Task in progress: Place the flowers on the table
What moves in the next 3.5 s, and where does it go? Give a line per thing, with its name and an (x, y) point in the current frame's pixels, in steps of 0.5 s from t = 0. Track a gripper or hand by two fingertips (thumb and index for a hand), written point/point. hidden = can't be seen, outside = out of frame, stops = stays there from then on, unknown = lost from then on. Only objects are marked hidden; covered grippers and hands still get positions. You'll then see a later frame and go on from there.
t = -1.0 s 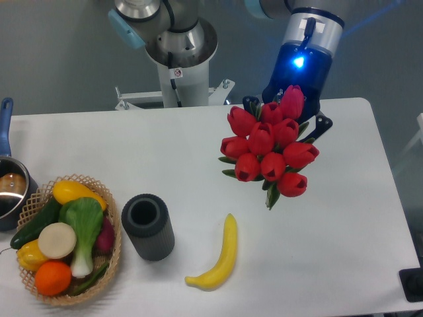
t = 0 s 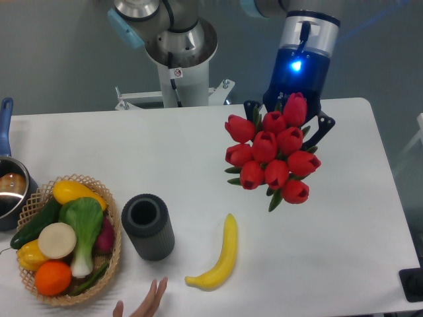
red tulip bouquet: (273, 151) (261, 169) (256, 184) (270, 191) (284, 198) (290, 201) (292, 203) (294, 205)
black robot gripper: (279, 139)/(293, 143) (267, 153)/(280, 156) (260, 166)/(272, 168) (273, 175)/(284, 176) (286, 183)/(296, 184) (297, 179)/(314, 183) (307, 170)/(336, 178) (316, 160)/(358, 173)
human hand: (120, 302)/(155, 280) (113, 304)/(136, 282) (108, 305)/(122, 283) outside outside outside outside outside

